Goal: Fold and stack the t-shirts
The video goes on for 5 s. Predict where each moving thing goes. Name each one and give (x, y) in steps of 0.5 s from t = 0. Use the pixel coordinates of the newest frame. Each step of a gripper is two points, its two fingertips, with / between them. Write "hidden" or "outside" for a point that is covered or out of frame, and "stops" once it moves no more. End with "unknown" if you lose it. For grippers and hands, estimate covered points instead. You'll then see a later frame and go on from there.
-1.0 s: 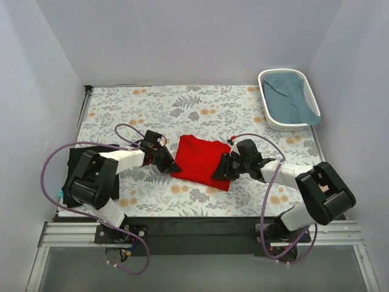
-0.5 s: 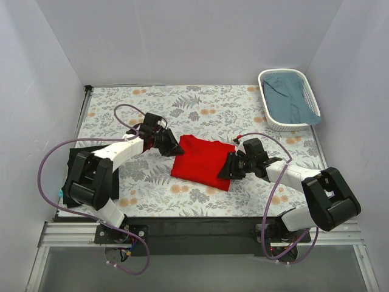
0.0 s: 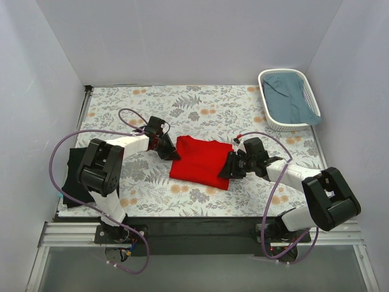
red t-shirt: (201, 161) (201, 161) (201, 161) (201, 161) (201, 159) (163, 128) (124, 123) (111, 125) (99, 130) (90, 130) (85, 128)
robot's left gripper: (178, 158)/(180, 157) (166, 154)/(176, 148) (167, 160)/(180, 154) (175, 160)/(186, 156) (180, 155)/(181, 154) (141, 125)/(142, 123) (106, 124)/(106, 122) (95, 121)/(95, 119) (85, 122)/(86, 120) (78, 117)/(78, 116) (70, 114)/(71, 112)
robot's right gripper: (218, 175)/(223, 176) (221, 170)/(226, 171) (224, 163)/(230, 164) (226, 165)/(232, 166) (226, 161)/(232, 161) stops

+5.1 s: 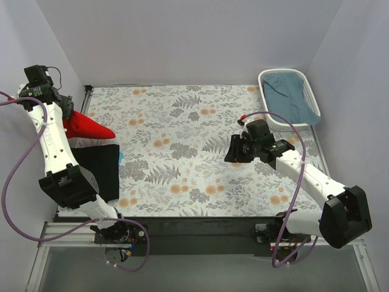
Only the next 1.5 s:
red t-shirt: (84, 127) (88, 147) (91, 170) (91, 170)
robot's left gripper: (70, 113)/(70, 111) (76, 144)/(77, 140) (76, 171)/(83, 147) (114, 148)/(127, 128)
robot's right gripper: (225, 159)/(231, 159) (224, 163)/(230, 163) (224, 173)/(230, 172) (224, 168)/(231, 167)

